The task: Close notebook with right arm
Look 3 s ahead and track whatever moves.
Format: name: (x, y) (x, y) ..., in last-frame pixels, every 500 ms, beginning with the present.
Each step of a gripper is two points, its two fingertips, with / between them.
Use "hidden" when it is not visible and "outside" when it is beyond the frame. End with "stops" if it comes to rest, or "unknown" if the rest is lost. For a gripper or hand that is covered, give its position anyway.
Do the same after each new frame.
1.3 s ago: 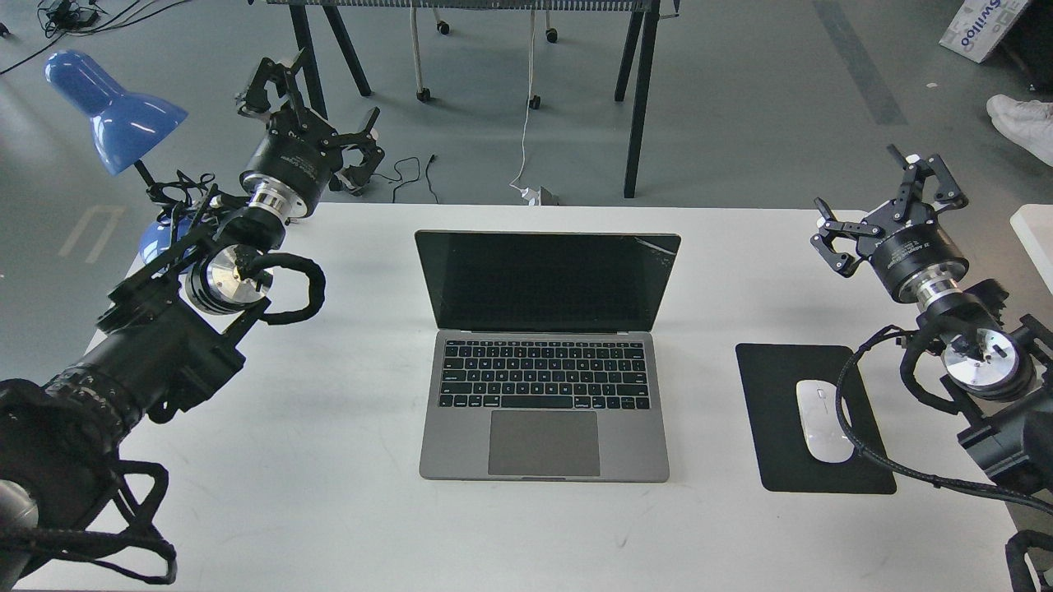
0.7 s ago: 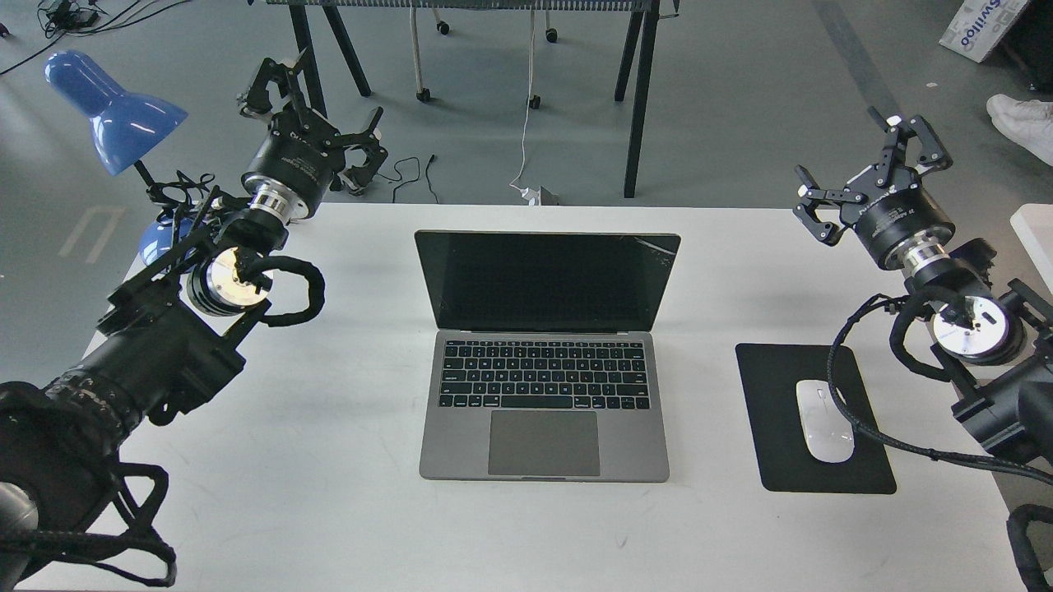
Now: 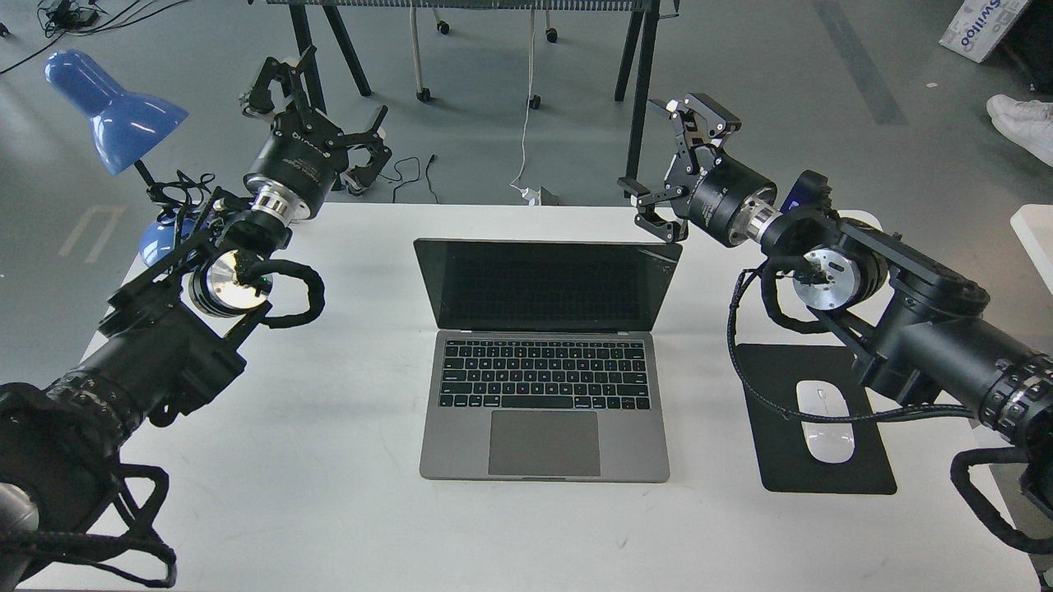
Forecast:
grey laptop: (546, 360) (545, 382) (545, 402) stops
robot's right gripper: (654, 110)/(626, 180) (670, 164)/(648, 234) (658, 244)/(651, 309) (636, 314)/(644, 373) (630, 358)/(643, 415) (623, 355)/(635, 412) (761, 111)/(727, 181)

